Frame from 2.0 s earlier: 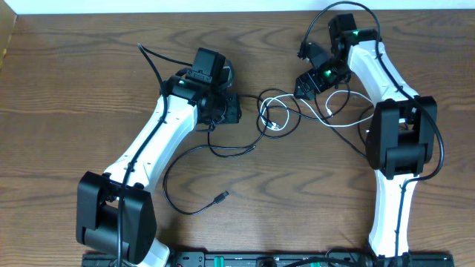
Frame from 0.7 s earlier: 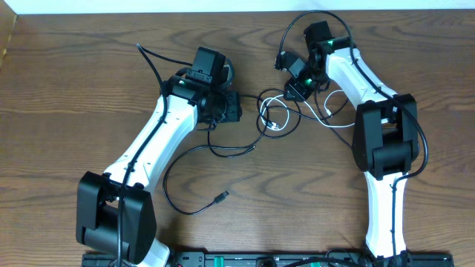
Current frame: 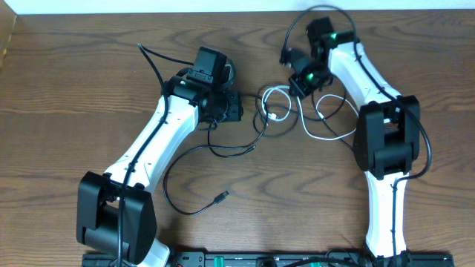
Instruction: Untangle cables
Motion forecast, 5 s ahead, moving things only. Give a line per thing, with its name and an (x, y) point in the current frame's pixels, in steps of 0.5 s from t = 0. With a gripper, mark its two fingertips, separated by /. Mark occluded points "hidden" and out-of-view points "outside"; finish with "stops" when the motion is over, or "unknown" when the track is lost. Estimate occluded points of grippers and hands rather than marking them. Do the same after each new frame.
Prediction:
white cable: (307, 111) (307, 97) (305, 98) (304, 97) (304, 96) (303, 96) (301, 93) (300, 88) (322, 74) (349, 66) (328, 77)
long black cable: (340, 125) (341, 119) (341, 119) (341, 119) (341, 119) (341, 119) (342, 118) (344, 113) (358, 103) (372, 99) (356, 101)
robot's left gripper: (229, 112)/(243, 111) (230, 106)/(246, 104) (230, 104)/(247, 103) (217, 100)/(235, 98) (193, 98)/(210, 93) (193, 98)/(210, 93) (192, 101)/(210, 96) (192, 101)/(210, 96) (192, 101)/(210, 96) (193, 101)/(210, 96) (209, 97)/(226, 94)
robot's right gripper: (292, 91)/(292, 91) (301, 50)/(301, 50) (355, 4)/(355, 4) (305, 48)/(323, 43) (271, 77)/(288, 75) (253, 102)/(271, 99) (264, 101)/(264, 101) (273, 85)/(273, 85) (319, 21)/(319, 21) outside (296, 52)/(296, 52)

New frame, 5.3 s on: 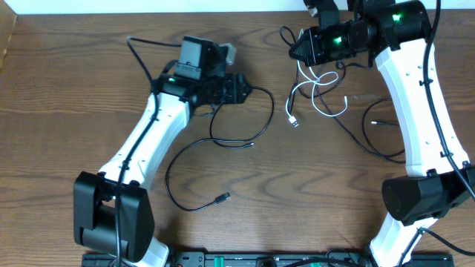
white cable: (313, 84) (313, 84) (313, 84) (313, 84) (312, 84) (316, 75) (347, 70) (373, 78) (406, 78) (388, 78) (351, 79)
long black cable: (346, 103) (346, 103) (346, 103) (346, 103) (346, 103) (347, 105) (358, 102) (369, 102) (398, 113) (389, 116) (362, 114)
robot's left gripper: (237, 88)/(254, 88) (271, 85)/(287, 86) (283, 92)/(299, 94) (285, 94)/(301, 95) (288, 93)/(293, 94) (276, 96)/(277, 96) (254, 91)/(255, 90) (249, 91)/(253, 91) (243, 91)/(250, 90) (239, 91)/(250, 89) (238, 91)/(252, 90)
robot's right gripper: (292, 53)/(292, 53) (292, 55)/(292, 55) (292, 55)/(292, 55) (292, 55)/(292, 55) (292, 55)/(292, 55) (327, 51)/(327, 51) (436, 38)/(436, 38) (439, 47)/(439, 47) (441, 49)/(441, 49) outside (353, 15)/(353, 15)

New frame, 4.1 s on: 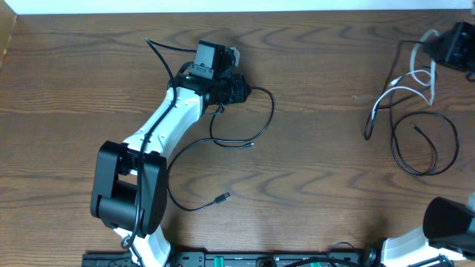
white cable: (416, 76) (379, 78) (341, 80) (330, 89) (328, 93) (329, 89) (327, 105) (317, 127) (297, 132) (286, 133) (286, 133)
long black cable: (408, 117) (382, 115) (355, 114) (348, 115) (347, 116) (348, 115) (340, 116) (324, 120) (307, 124) (293, 123) (292, 123)
robot's left gripper: (242, 91)/(250, 90) (239, 91)/(251, 89) (238, 91)/(252, 89) (252, 82)/(273, 82) (278, 77)/(298, 77) (297, 90)/(314, 91) (294, 97)/(295, 97) (273, 105)/(274, 105) (257, 106)/(258, 106) (242, 107)/(243, 106) (240, 109)/(241, 109)
robot's right gripper: (425, 44)/(425, 44) outside (346, 33)/(346, 33) (325, 57)/(325, 57) (323, 60)/(323, 60) (326, 55)/(326, 55) (350, 36)/(350, 36) (337, 44)/(361, 38) (309, 77)/(332, 75) (280, 96)/(301, 91) (268, 106)/(290, 100)

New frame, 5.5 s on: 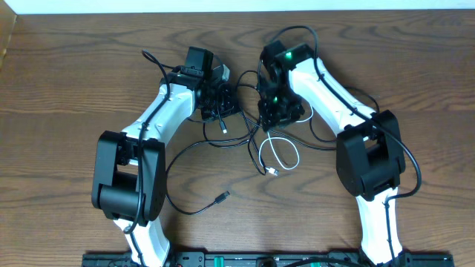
robot's right gripper: (266, 130)/(278, 128) (275, 127)/(275, 127) (288, 94)/(288, 94) outside (366, 35)/(386, 38) (320, 80)/(339, 77) (280, 106)/(290, 95) (276, 125)/(282, 118) (267, 135)/(271, 127) (259, 151)/(267, 142) (265, 146)/(265, 146)

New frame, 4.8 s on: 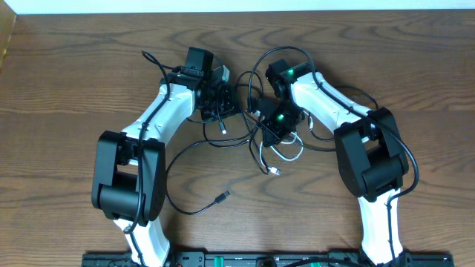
white cable: (284, 138) (277, 119) (322, 94) (341, 78) (408, 116) (420, 122) (413, 165) (397, 164) (387, 163) (385, 163) (381, 163)
long black cable: (292, 123) (292, 122) (291, 121) (295, 119) (317, 116) (324, 121) (315, 127) (315, 127) (315, 127) (314, 127) (309, 125)
short black cable: (213, 142) (213, 142) (213, 142) (213, 142) (213, 142) (213, 142) (209, 151) stops
robot's left gripper: (240, 110)/(241, 110) (240, 110)/(241, 110) (240, 110)/(241, 110) (240, 110)/(241, 110) (239, 110)/(240, 110) (234, 117)/(235, 117) (219, 137)/(220, 137) (219, 137)/(220, 137) (220, 135)/(221, 135) (220, 131)/(221, 131) (217, 120)/(218, 119)
robot's right gripper: (266, 145)/(266, 145) (267, 112)/(267, 112) (342, 36)/(342, 36) (388, 14)/(388, 14) outside outside outside (458, 37)/outside (399, 44)/(436, 51) (331, 88)/(361, 80) (299, 131)/(318, 111)

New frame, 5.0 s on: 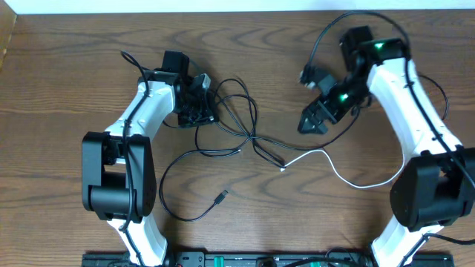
white cable: (381, 163) (381, 163) (370, 178) (377, 132) (388, 141) (386, 142) (385, 142) (384, 142) stops
long black cable: (309, 125) (309, 125) (308, 125) (312, 113) (320, 123) stops
robot's right gripper: (299, 131)/(318, 111) (296, 165)/(306, 143) (301, 168)/(301, 168) (359, 71)/(359, 71) outside (424, 70)/(442, 76) (390, 97)/(413, 104) (371, 125)/(402, 134) (376, 127)/(415, 136) (381, 126)/(420, 134) (364, 135)/(397, 143)

